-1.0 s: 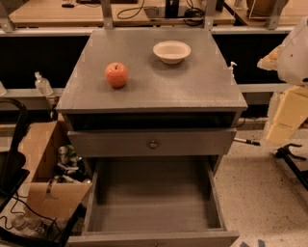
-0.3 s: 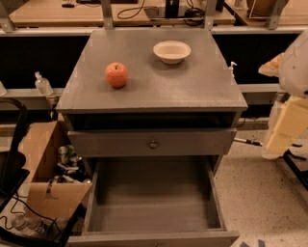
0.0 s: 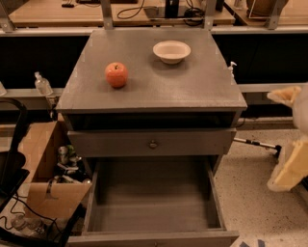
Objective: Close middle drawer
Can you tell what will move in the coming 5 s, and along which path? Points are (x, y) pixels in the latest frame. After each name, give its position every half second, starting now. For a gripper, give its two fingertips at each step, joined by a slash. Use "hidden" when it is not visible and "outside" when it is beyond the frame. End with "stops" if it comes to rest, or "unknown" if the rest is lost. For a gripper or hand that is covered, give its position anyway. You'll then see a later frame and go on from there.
robot gripper: (268, 96)/(273, 187) (270, 135)/(264, 219) (267, 156)/(255, 229) (264, 160)/(251, 232) (254, 184)/(242, 241) (246, 205)/(237, 245) outside outside outside outside outside

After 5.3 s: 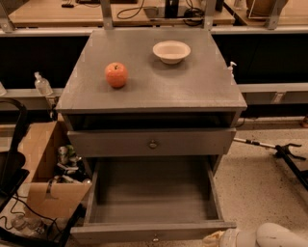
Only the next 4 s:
gray wooden drawer: (154, 199) (154, 191) (154, 189) (153, 185) (153, 180) (153, 175) (153, 172) (153, 170) (153, 165)
robot gripper: (203, 240)/(204, 245) (201, 228)/(201, 234) (198, 222)/(200, 226) (196, 215)/(198, 219) (193, 207)/(195, 211) (190, 198)/(191, 202) (187, 192)/(189, 196) (185, 187)/(187, 191) (185, 181)/(187, 186)

